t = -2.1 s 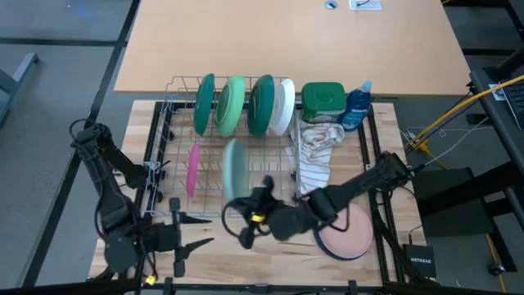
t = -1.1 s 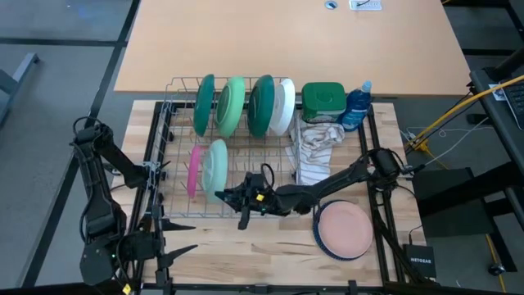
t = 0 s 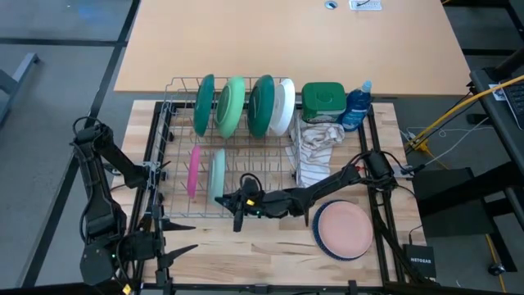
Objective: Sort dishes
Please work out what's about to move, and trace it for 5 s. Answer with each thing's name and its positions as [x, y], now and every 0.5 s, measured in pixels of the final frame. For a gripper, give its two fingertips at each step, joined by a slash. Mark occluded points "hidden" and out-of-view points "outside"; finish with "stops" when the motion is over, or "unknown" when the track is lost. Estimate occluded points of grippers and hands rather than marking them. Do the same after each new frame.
robot's left gripper: [196, 228]/[197, 244] [196, 228]/[197, 244] [196, 228]/[197, 244] [196, 228]/[197, 244] [196, 228]/[197, 244] [196, 228]/[198, 244] [196, 228]/[198, 243] [196, 228]/[198, 243] [196, 228]/[198, 243] [198, 225]/[200, 241] [206, 216]/[209, 230]
robot's right gripper: [216, 196]/[216, 195] [216, 196]/[217, 193] [217, 196]/[220, 190] [217, 196]/[219, 191] [217, 195]/[218, 195] [215, 202]/[215, 201] [217, 195]/[217, 194] [217, 194]/[218, 193] [217, 198]/[218, 194] [216, 199]/[219, 191] [224, 201]/[228, 192]

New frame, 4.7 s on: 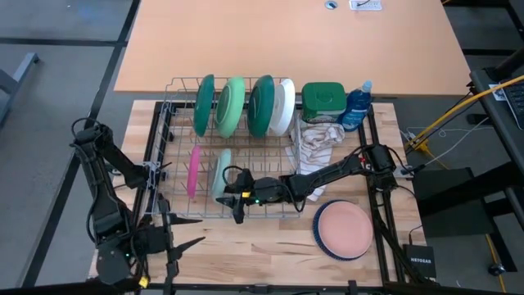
robot's left gripper: [202, 221]/[205, 236] [208, 213]/[211, 227] [225, 206]/[229, 219] [236, 201]/[237, 214] [203, 184]/[203, 195] [204, 193]/[203, 204] stops
robot's right gripper: [217, 199]/[220, 190] [227, 200]/[230, 191] [244, 200]/[246, 190] [273, 221]/[274, 211] [298, 232]/[300, 221] [302, 257]/[305, 247] [314, 247]/[322, 241] [316, 244]/[324, 238] [318, 240]/[327, 235] [320, 238]/[324, 236] [322, 240]/[322, 239]

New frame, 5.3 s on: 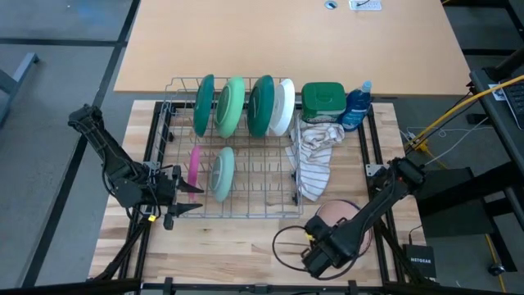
pale pink plate: [341, 228] [331, 222] [310, 187] [274, 164] [256, 163] [282, 152] [316, 150] [319, 156] [302, 163] [270, 170] [256, 176]
robot's right gripper: [323, 243]/[324, 243] [322, 241]/[322, 241] [299, 210]/[299, 210] [271, 187]/[271, 187] [248, 184]/[248, 184] [273, 185]/[273, 185] [308, 172]/[309, 172] [319, 176]/[320, 175] [300, 183]/[300, 183] [277, 190]/[277, 189] [266, 193]/[266, 193]

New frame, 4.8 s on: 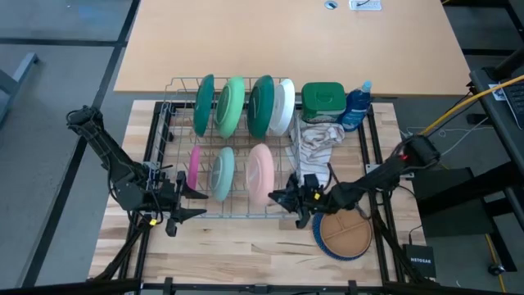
pale pink plate: [260, 175] [251, 177] [250, 177] [249, 176] [248, 176] [248, 175] [247, 174] [243, 173] [239, 173] [241, 172] [244, 173]
robot's right gripper: [269, 194]/[269, 194] [259, 194]/[259, 193] [253, 191]/[253, 191] [251, 192]/[251, 192] [251, 188]/[251, 188] [248, 188]/[249, 186] [248, 187]/[249, 184] [241, 185]/[243, 183] [237, 191]/[240, 188] [241, 190]/[244, 187] [250, 189]/[254, 185]

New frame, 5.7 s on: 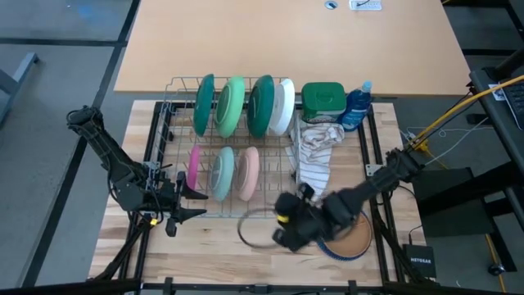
wooden divided plate: [346, 231] [346, 231] [346, 231] [346, 231] [346, 230] [346, 229] [342, 222] [339, 214] [329, 205] [311, 193] [308, 188]
robot's right gripper: [275, 212]/[278, 207] [323, 242]/[327, 238] [326, 248]/[330, 244] [324, 251]/[329, 248] [326, 249]/[330, 246] [328, 247]/[332, 244] [325, 244]/[327, 243] [327, 238]/[328, 238] [306, 224]/[307, 223] [292, 213]/[293, 212] [293, 206]/[293, 206]

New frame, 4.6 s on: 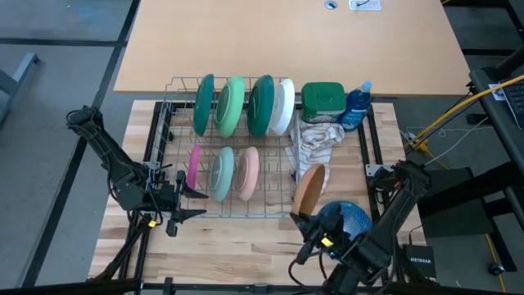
wooden divided plate: [309, 191] [307, 188] [305, 181] [312, 171] [304, 168] [297, 169] [303, 162] [309, 154] [323, 142] [330, 140] [321, 158]
robot's left gripper: [209, 198]/[207, 211] [209, 198]/[207, 211] [209, 198]/[207, 211] [209, 198]/[207, 211] [209, 198]/[207, 210] [209, 198]/[207, 210] [209, 198]/[207, 210] [209, 198]/[207, 210] [210, 196]/[209, 208] [216, 190]/[216, 202] [219, 187]/[220, 198]
robot's right gripper: [292, 212]/[292, 211] [292, 206]/[293, 205] [288, 199]/[289, 198] [294, 190]/[295, 189] [288, 173]/[288, 172] [250, 211]/[250, 210] [241, 205]/[242, 204] [291, 177]/[291, 176] [305, 159]/[305, 159] [309, 147]/[310, 147] [304, 168]/[305, 168]

